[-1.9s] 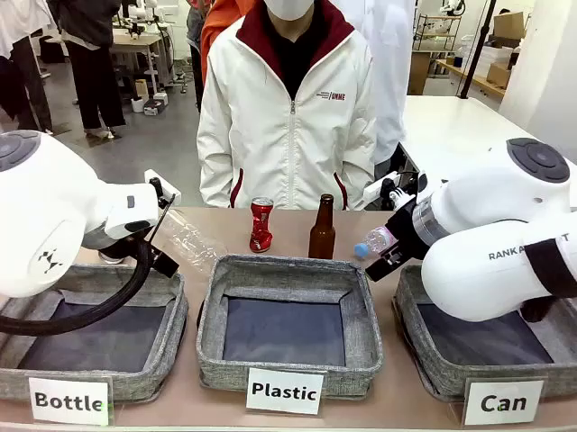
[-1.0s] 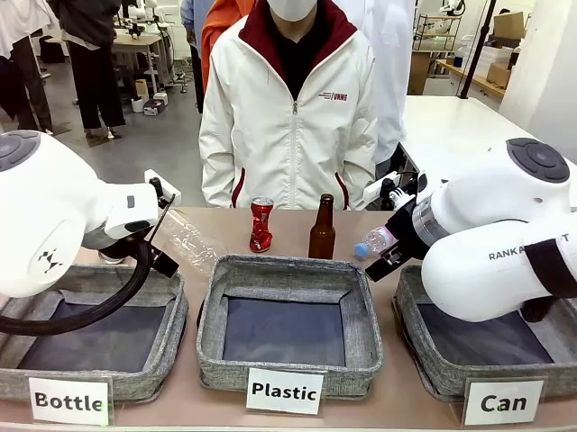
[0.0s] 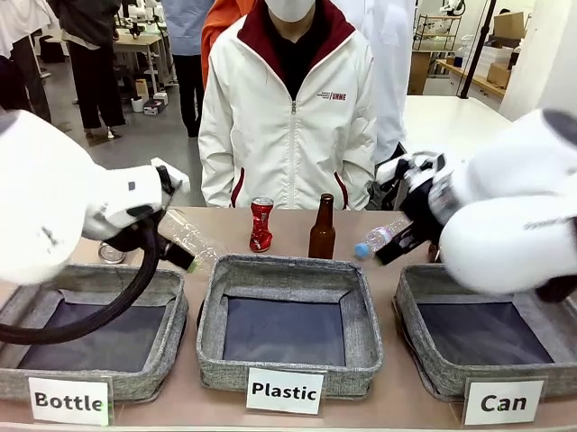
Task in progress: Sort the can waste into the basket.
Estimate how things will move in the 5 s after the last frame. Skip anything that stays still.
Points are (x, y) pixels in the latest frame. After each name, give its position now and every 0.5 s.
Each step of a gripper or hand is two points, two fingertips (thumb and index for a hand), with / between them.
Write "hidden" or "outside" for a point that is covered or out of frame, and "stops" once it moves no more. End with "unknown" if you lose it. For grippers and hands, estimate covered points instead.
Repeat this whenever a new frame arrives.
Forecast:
small plastic bottle with blue cap: (381, 238) (381, 238) (381, 238) (381, 238) (382, 236) (382, 230) (384, 224) (352, 264) (309, 310) stops
left gripper: (193, 268)/(151, 250) outside outside outside outside outside (60, 199)/(5, 214) (84, 210)/(34, 216) (117, 225)/(73, 227) (128, 236)/(86, 237) (132, 243)/(100, 243)
hand on the right: outside outside outside outside (340, 192)/(347, 198) (360, 204)/(371, 209) (376, 214)/(393, 218) (351, 243)/(367, 258) (313, 275)/(328, 297) (326, 227)/(334, 241) outside

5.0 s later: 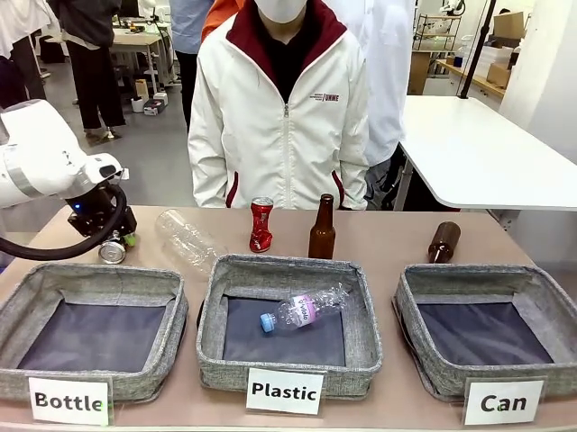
crushed black can: (117, 239) (115, 238) (98, 222) (23, 211) hidden (2, 232) (126, 261) (328, 239) (441, 231) (468, 218) (489, 239)
brown glass bottle: (323, 232) (323, 232) (323, 232) (323, 232) (323, 232) (324, 228) (307, 147) (256, 147) (161, 220) (114, 308) (119, 329)
left gripper: (132, 243)/(100, 243) (128, 243)/(103, 241) (111, 229)/(87, 225) outside outside outside (124, 283)/(105, 274) (323, 259)/(299, 255) (435, 253)/(410, 254) (464, 240)/(440, 240) (494, 252)/(467, 257)
hand on the left: outside outside outside outside (230, 212)/(223, 217) (250, 197)/(245, 206) (284, 149)/(271, 171) (252, 145)/(244, 171) (178, 207)/(147, 219) (136, 276)/(98, 292) (146, 283)/(118, 303)
hand on the right: outside outside outside (322, 197)/(328, 214) (325, 225)/(343, 255) (310, 238)/(328, 255) (304, 147)/(288, 168) (284, 148)/(271, 159) outside outside outside

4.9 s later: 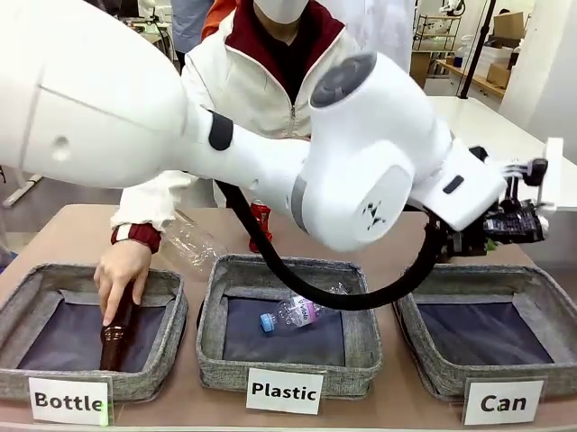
crushed black can: (491, 227) (479, 289) (501, 341) (507, 352) stops
brown glass bottle: (443, 246) (443, 246) (443, 246) (443, 246) (443, 246) (443, 246) (434, 238) (413, 217) (392, 197) (313, 160) (240, 168)
left gripper: (491, 248)/(469, 254) (506, 269)/(461, 272) (508, 272)/(457, 273) (465, 266)/(415, 243) (324, 194)/(282, 188) outside outside outside outside (71, 119)/(50, 151) (119, 122)/(97, 152)
right gripper: outside outside outside outside (518, 209)/(510, 241) (487, 200)/(485, 237) (456, 191)/(460, 234) (454, 192)/(458, 236) stops
hand on the left: (137, 302)/(105, 324) (183, 203)/(168, 217) outside outside outside outside outside outside (271, 186)/(270, 194) (295, 168)/(296, 182) (244, 161)/(230, 186)
hand on the right: outside outside outside outside (260, 146)/(253, 156) (284, 156)/(278, 166) (320, 170)/(317, 181) (348, 180)/(354, 194) (376, 191)/(390, 208) (316, 155)/(314, 174) (290, 140)/(277, 153)

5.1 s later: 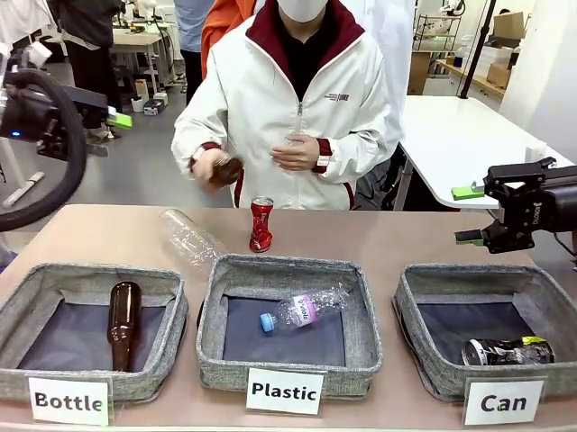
large clear plastic bottle: (192, 244) (192, 244) (192, 244) (192, 244) (192, 244) (192, 244) (192, 244) (192, 244) (195, 245) (216, 200) (283, 280)
brown glass bottle: (225, 172) (134, 273) (94, 321) (94, 327) (97, 327) stops
left gripper: (131, 123)/(108, 152) outside outside outside outside (154, 185)/(118, 199) (162, 198)/(124, 209) (172, 193)/(138, 203) (47, 130)/(27, 149) outside (58, 130)/(44, 153)
hand on the left: (230, 160)/(213, 187) (153, 251)/(116, 268) (115, 298)/(74, 314) (140, 274)/(111, 290) (191, 222)/(173, 236) (243, 170)/(236, 183) (260, 156)/(255, 165) (213, 219)/(195, 229) (209, 234)/(187, 248) (223, 185)/(198, 206) (290, 266)/(303, 282)
hand on the right: (287, 138)/(271, 149) (289, 137)/(274, 153) (287, 138)/(273, 156) (281, 139)/(270, 158) (274, 141)/(266, 158) (266, 142)/(262, 158) (265, 144)/(259, 158) (283, 145)/(274, 156) (288, 146)/(278, 157) stops

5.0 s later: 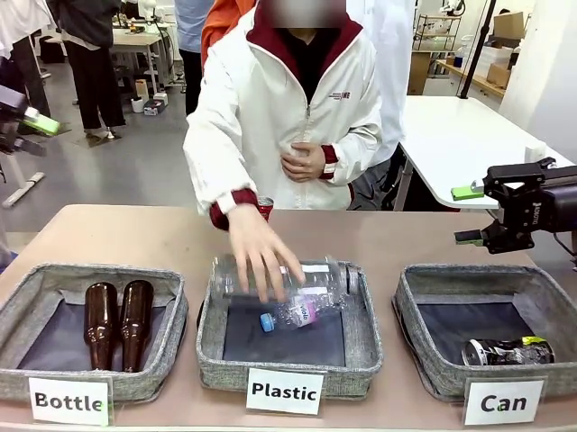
large clear plastic bottle: (283, 280) (290, 337) stops
brown glass bottle: (135, 326) (135, 326) (135, 326) (135, 326) (135, 326) (135, 326) (135, 326) (135, 326) (133, 326) (117, 328) (95, 334)
brown glass bottle: (101, 328) (101, 328) (101, 328) (101, 328) (101, 328) (101, 328) (101, 328) (101, 328) (98, 328) (80, 332) (56, 337)
left gripper: (58, 130)/(44, 153) (51, 125)/(41, 151) outside outside (211, 197)/(197, 190) (230, 216)/(223, 195) (234, 219)/(228, 198) (234, 225)/(233, 204) (245, 226)/(243, 210) (256, 227)/(252, 213) (265, 229)/(261, 214)
hand on the left: (290, 266)/(303, 282) (284, 282)/(291, 303) (243, 185)/(234, 196) outside outside outside outside outside outside outside outside
hand on the right: (291, 146)/(281, 156) (292, 146)/(283, 157) (286, 145)/(277, 156) (270, 144)/(262, 155) (259, 143)/(251, 154) (261, 143)/(252, 154) (270, 142)/(261, 153) (279, 142)/(270, 152) stops

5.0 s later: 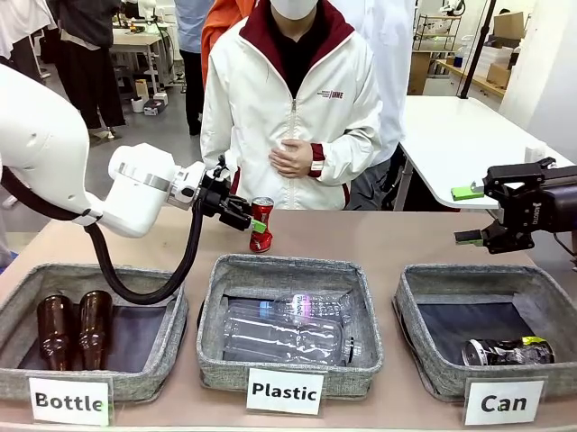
crushed red can: (261, 225) (261, 225) (261, 225) (254, 220) (227, 202) (196, 185) (164, 174) (248, 204) (361, 244) (472, 278) (506, 290)
left gripper: (265, 229)/(261, 214) (269, 228)/(266, 213) (272, 227)/(268, 215) (262, 225)/(269, 218) (232, 204)/(245, 201) (198, 187)/(216, 185) (164, 180)/(187, 176) (247, 215)/(268, 211) (358, 260)/(377, 256) (473, 300)/(485, 291) (517, 316)/(519, 295)

